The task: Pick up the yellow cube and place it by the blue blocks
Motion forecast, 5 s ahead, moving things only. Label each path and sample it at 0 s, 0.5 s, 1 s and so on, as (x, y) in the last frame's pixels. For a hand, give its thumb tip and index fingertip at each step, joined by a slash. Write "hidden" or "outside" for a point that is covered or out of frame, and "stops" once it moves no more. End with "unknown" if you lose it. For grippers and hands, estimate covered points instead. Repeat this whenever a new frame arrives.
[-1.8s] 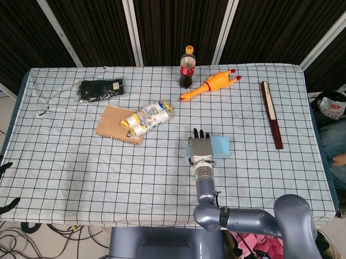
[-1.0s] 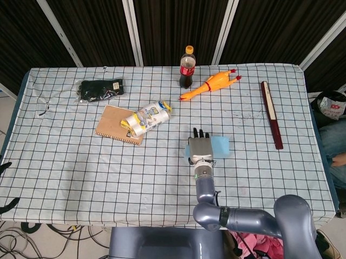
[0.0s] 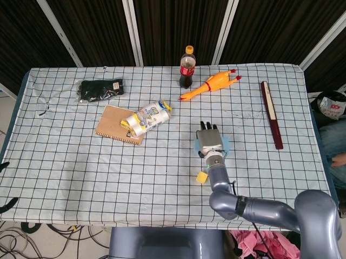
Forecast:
right robot hand: (200, 152)/(198, 137) (203, 152)/(202, 137) (203, 152)/(202, 137) (204, 152)/(203, 137) (205, 152)/(204, 137) (206, 152)/(205, 137) (206, 152)/(204, 137) (205, 153)/(203, 134) (201, 154)/(198, 132) (207, 172)/(203, 150) (209, 193)/(205, 169)

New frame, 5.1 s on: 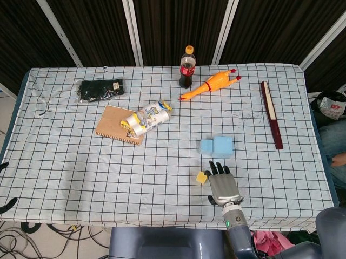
yellow cube: (202, 178) (202, 178) (202, 178) (201, 179) (201, 181) (201, 182) (199, 183) (194, 185) (187, 167) (187, 144) (188, 144)
right robot hand: (209, 196)/(205, 173) (208, 192)/(207, 169) (206, 191)/(206, 170) (203, 191)/(203, 172) (201, 189)/(201, 173) (199, 188)/(200, 174) (197, 188)/(198, 176) (192, 190)/(192, 178) (186, 172)/(185, 160) (185, 149)/(184, 137) (187, 149)/(186, 137)

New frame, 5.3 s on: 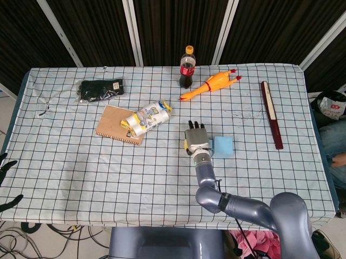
yellow cube: (189, 145) (193, 145) (195, 145) (196, 145) (196, 145) (196, 145) (196, 145) (196, 146) hidden hidden hidden
left robot hand: (22, 196)/(16, 161) (20, 195)/(13, 161) (19, 195)/(12, 161) (18, 195)/(11, 161) stops
right robot hand: (188, 149)/(187, 138) (192, 149)/(191, 138) (194, 150)/(193, 138) (194, 150)/(194, 138) (195, 150)/(194, 138) (196, 150)/(195, 138) (196, 151)/(195, 138) (196, 151)/(195, 138) (191, 153)/(189, 139) (188, 155)/(185, 141) (190, 156)/(187, 142)

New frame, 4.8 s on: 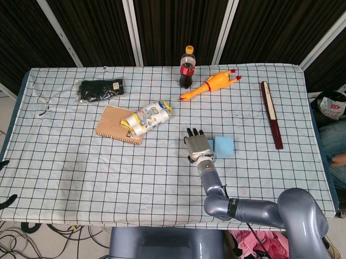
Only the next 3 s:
right robot hand: (189, 156)/(185, 142) (192, 155)/(189, 142) (195, 155)/(191, 142) (194, 154)/(191, 140) (191, 149)/(186, 127) (227, 157)/(224, 129) (266, 180)/(268, 150)

